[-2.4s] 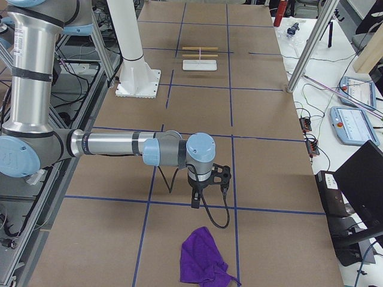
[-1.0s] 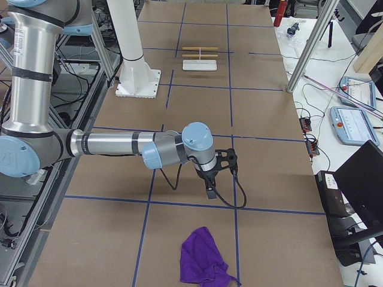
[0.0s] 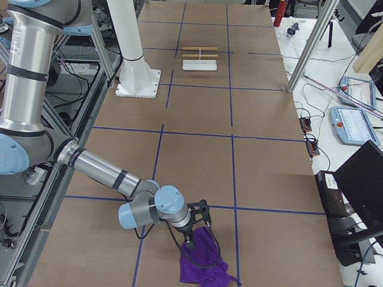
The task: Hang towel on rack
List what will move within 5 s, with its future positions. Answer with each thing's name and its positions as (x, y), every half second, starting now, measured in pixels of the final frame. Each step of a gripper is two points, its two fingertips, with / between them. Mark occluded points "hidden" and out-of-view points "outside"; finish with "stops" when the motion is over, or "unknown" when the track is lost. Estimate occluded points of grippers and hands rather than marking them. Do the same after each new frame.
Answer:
purple towel: (203, 261) (203, 261) (203, 261) (203, 261) (203, 261) (207, 249) (215, 218) (223, 186) (223, 145) (224, 105) (222, 71)
robot's left gripper: outside outside outside outside outside outside outside outside outside outside/(234, 2) (234, 18)/(237, 18)
robot's right gripper: (190, 223)/(193, 244) (185, 238)/(186, 256) (187, 242)/(188, 256) (186, 248)/(187, 257) (184, 250)/(184, 259) (190, 249)/(190, 250) (208, 229)/(208, 229) (231, 166)/(231, 166) (239, 114)/(239, 115) (236, 72)/(236, 72) (223, 51)/(223, 51)

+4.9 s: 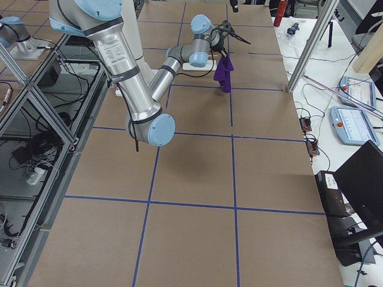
purple towel: (224, 72) (217, 63) (211, 56) (210, 54) (211, 54) (212, 54) (212, 56) (210, 62) (207, 58) (204, 51) (205, 50)
robot's left gripper: (234, 13)/(236, 13) (229, 35)/(235, 34) (220, 48)/(226, 48) (214, 53)/(220, 54) (216, 54)/(217, 54) (216, 53)/(216, 53) (216, 52)/(216, 52) (215, 50)/(215, 50) (211, 43)/(211, 43) (208, 41)/(208, 41) (208, 41)/(208, 41)
robot's right gripper: (225, 54)/(225, 54) (215, 42)/(215, 42) (212, 36)/(212, 36) (212, 32)/(212, 32) (213, 32)/(213, 32) (213, 32)/(214, 32) (212, 35)/(213, 36) (207, 41)/(214, 51) (216, 68)/(223, 79) (219, 98)/(228, 108) (219, 115)/(229, 126)

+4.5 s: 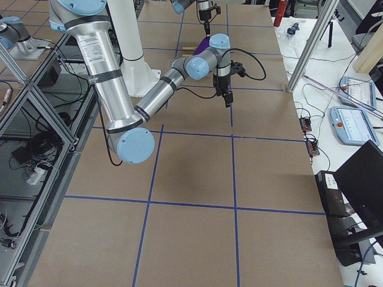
robot's left gripper: (208, 41)/(208, 41) (208, 41)/(208, 41) (211, 40)/(211, 41) (214, 35)/(213, 39) (222, 17)/(219, 22) outside/(221, 3) outside stops
robot's right gripper: (219, 96)/(228, 106) (219, 114)/(229, 126) (216, 123)/(225, 136) (215, 150)/(225, 165) (212, 178)/(217, 198) (209, 184)/(210, 205) stops

